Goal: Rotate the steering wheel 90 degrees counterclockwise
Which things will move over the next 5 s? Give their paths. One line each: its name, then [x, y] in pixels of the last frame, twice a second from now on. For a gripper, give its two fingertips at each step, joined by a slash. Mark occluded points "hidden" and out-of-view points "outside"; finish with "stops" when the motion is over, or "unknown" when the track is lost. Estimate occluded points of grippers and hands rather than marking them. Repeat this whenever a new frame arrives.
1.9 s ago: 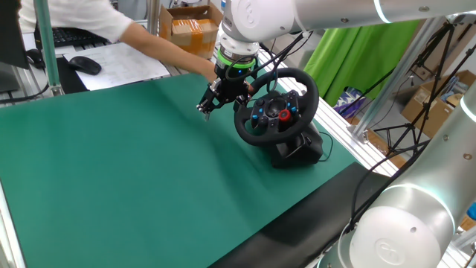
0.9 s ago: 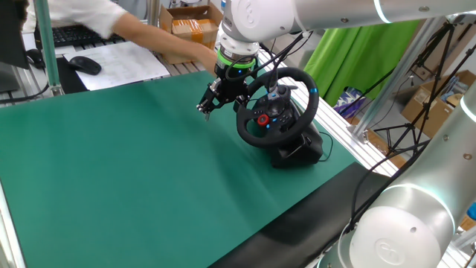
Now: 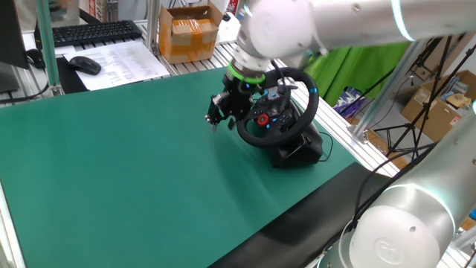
gripper: [209, 129]/[231, 127] [212, 139]/[219, 139] [212, 141]/[212, 141] [211, 138]/[211, 138] [214, 122]/[214, 122] [223, 116]/[223, 116] [223, 113]/[223, 113] [223, 113]/[223, 113] [222, 112]/[222, 112] [223, 112]/[223, 112] [231, 106]/[232, 106]

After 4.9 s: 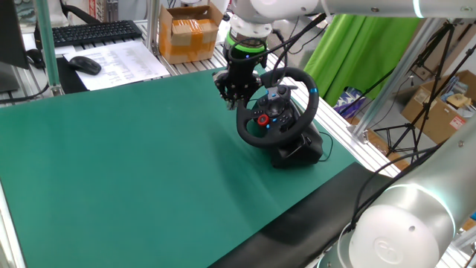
gripper: [231, 106]/[232, 106] [255, 94]/[261, 94] [286, 90]/[292, 88] [296, 88]/[305, 86] [297, 81]/[312, 76] [299, 78]/[314, 73] [299, 78]/[314, 73] [299, 77]/[314, 73] [296, 78]/[311, 74] [295, 81]/[310, 76] [300, 78]/[312, 73]

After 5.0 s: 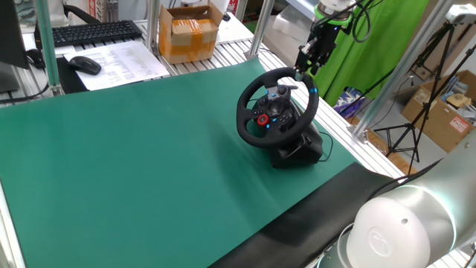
gripper: [300, 78]/[312, 73] [306, 79]/[314, 76] [303, 78]/[317, 76] [302, 81]/[312, 81] [301, 81]/[311, 81] [300, 80]/[307, 79] [288, 76]/[295, 76] [282, 75]/[288, 75] [279, 77]/[288, 76] [281, 72]/[300, 72] [287, 68]/[307, 69]

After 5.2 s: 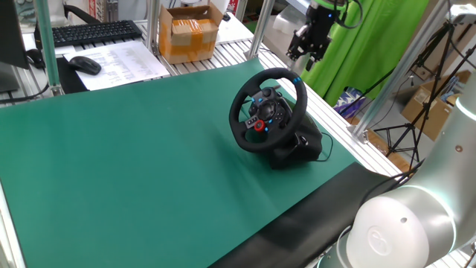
gripper: [289, 69]/[308, 69] [293, 77]/[309, 77] [296, 84]/[313, 85] [294, 86]/[311, 87] [293, 90]/[310, 91] [288, 90]/[305, 91] [287, 90]/[301, 91] [289, 84]/[298, 84] [286, 81]/[293, 81] [276, 76]/[284, 75] [276, 75]/[285, 74]

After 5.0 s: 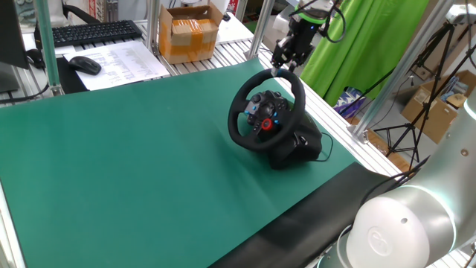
gripper: [276, 74]/[286, 74] [279, 71]/[302, 70] [283, 73]/[306, 72] [287, 75]/[308, 75] [291, 80]/[313, 81] [290, 84]/[312, 85] [286, 88]/[307, 89] [287, 90]/[300, 90] [291, 86]/[299, 85] [284, 81]/[292, 80] [275, 77]/[283, 77]

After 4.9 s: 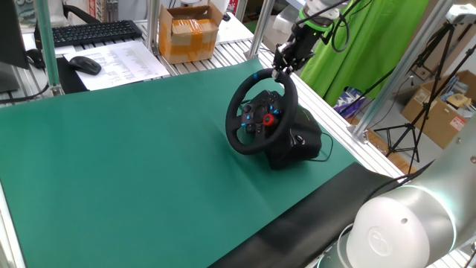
black steering wheel: [262, 112] [261, 112] [263, 112] [270, 110] [277, 108] stops
gripper: [275, 77]/[283, 77] [272, 77]/[279, 76] [273, 74]/[283, 74] [274, 68]/[296, 68] [286, 72]/[307, 73] [290, 76]/[310, 77] [292, 77]/[308, 77] [294, 79]/[301, 79] [288, 77]/[295, 77] [293, 72]/[306, 72] [282, 66]/[301, 65]

